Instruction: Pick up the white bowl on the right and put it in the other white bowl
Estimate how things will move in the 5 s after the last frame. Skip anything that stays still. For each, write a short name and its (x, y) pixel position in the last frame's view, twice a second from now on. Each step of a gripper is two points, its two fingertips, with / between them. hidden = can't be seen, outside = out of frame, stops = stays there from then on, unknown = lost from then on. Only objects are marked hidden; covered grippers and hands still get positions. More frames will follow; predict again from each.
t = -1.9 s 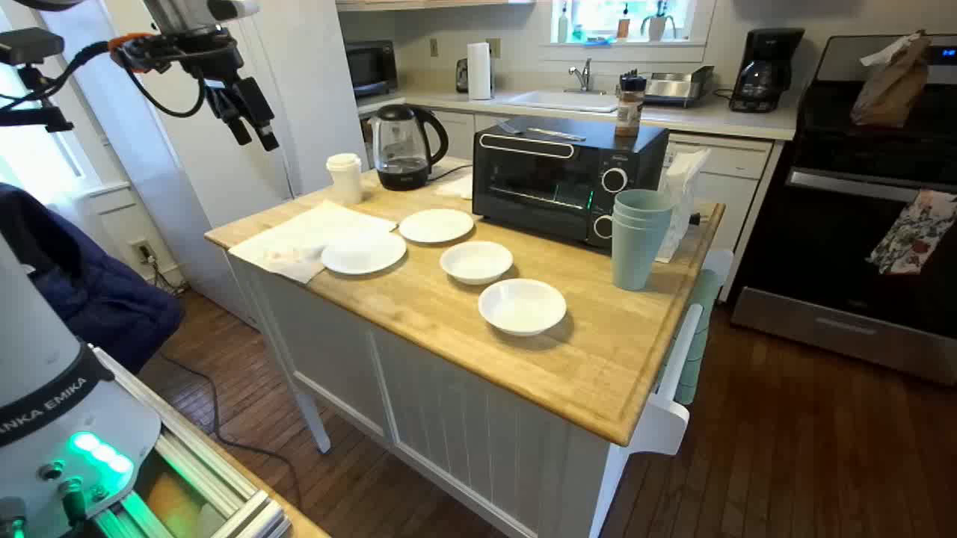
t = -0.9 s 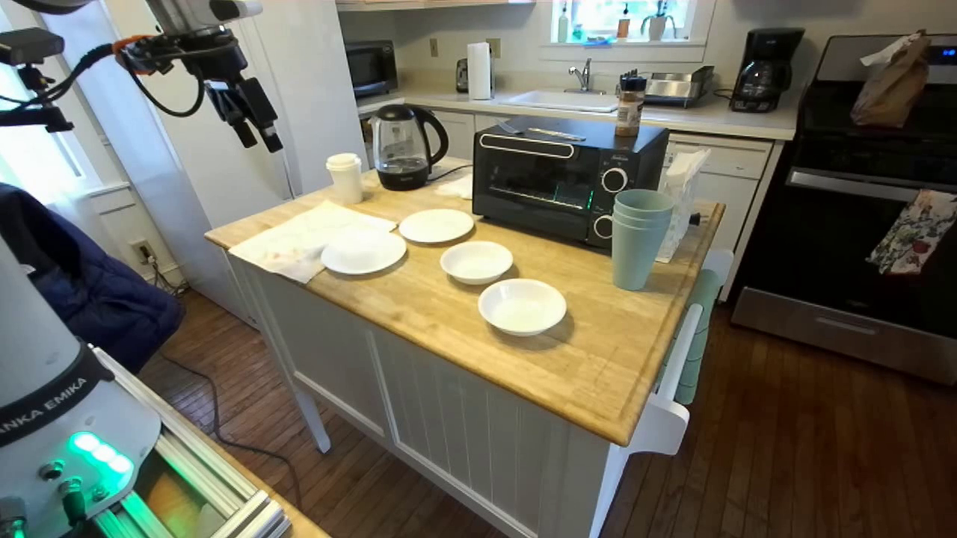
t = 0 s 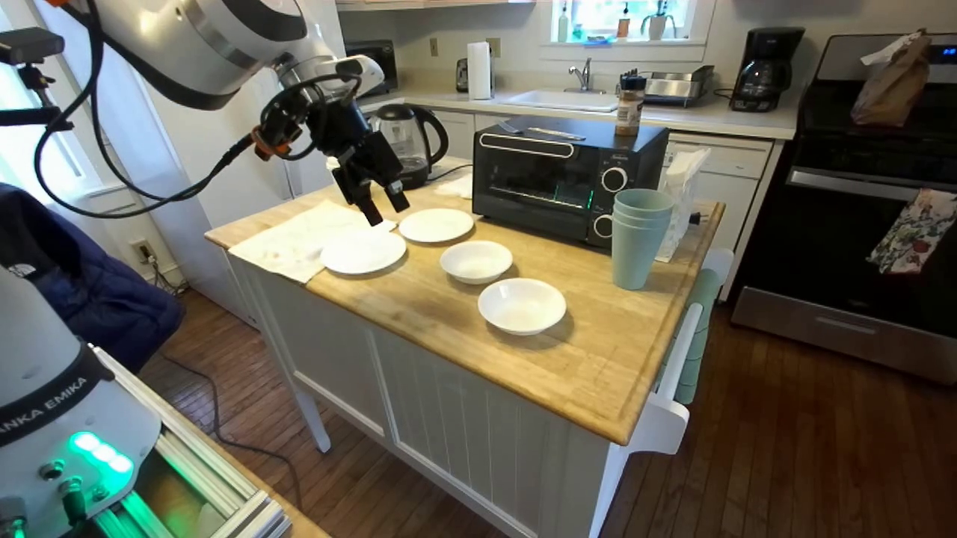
gripper: (404, 208)/(380, 221) (408, 209)/(384, 223) (411, 211)/(387, 225) (465, 213)/(438, 239) (488, 236)/(460, 263) (501, 259)/(470, 286) (509, 276)/(474, 302) (508, 287)/(473, 310) (512, 280)/(474, 300) (509, 284)/(472, 302) (506, 288)/(473, 303)

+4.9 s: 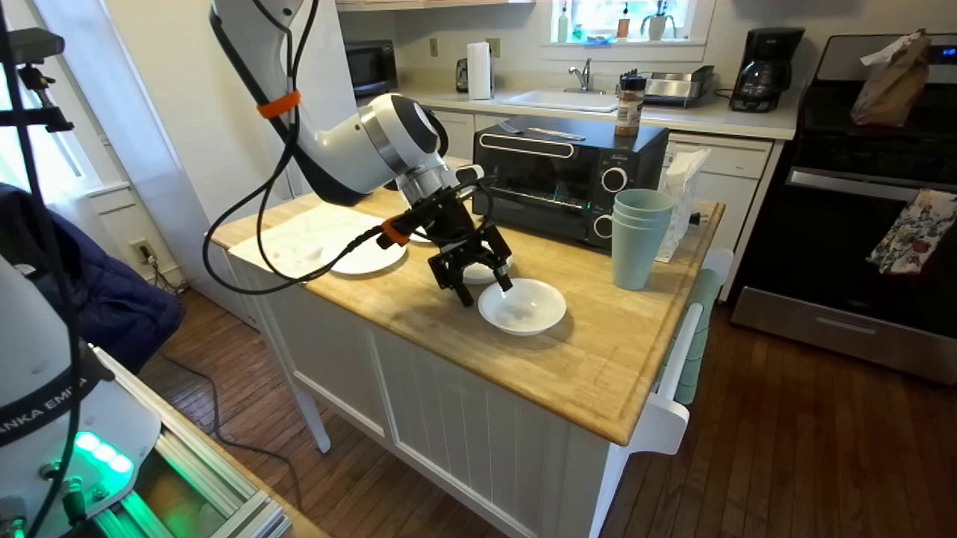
white bowl: (522, 306) (522, 306) (522, 306) (522, 307) (523, 307) (525, 304) (528, 294) (528, 274) (510, 252) (491, 249) (473, 248)
gripper: (507, 287)/(472, 303) (503, 294)/(478, 305) (498, 302)/(486, 307) (497, 307)/(489, 310) (495, 308)/(493, 309) (497, 305)/(494, 307) (502, 297)/(499, 298) (501, 275)/(498, 276) (486, 255)/(484, 256) (460, 246)/(457, 247) (447, 247)/(444, 248)

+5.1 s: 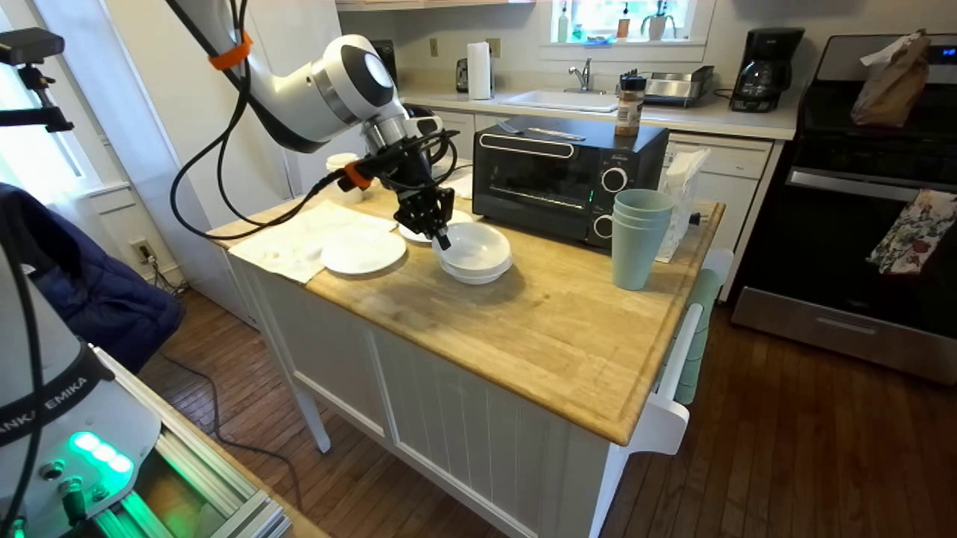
white bowl: (471, 248) (470, 247) (474, 253) (475, 253) (476, 254) (471, 255) (467, 255) (473, 257) (484, 260) stops
gripper: (447, 247)/(444, 248) (446, 245)/(443, 246) (450, 251)/(447, 251) (452, 250)/(449, 251) (452, 252)/(449, 253) (457, 250)/(446, 253) (467, 241)/(441, 251) (469, 242)/(444, 250) (466, 242)/(454, 246) (479, 227)/(449, 236) (490, 219)/(455, 229)

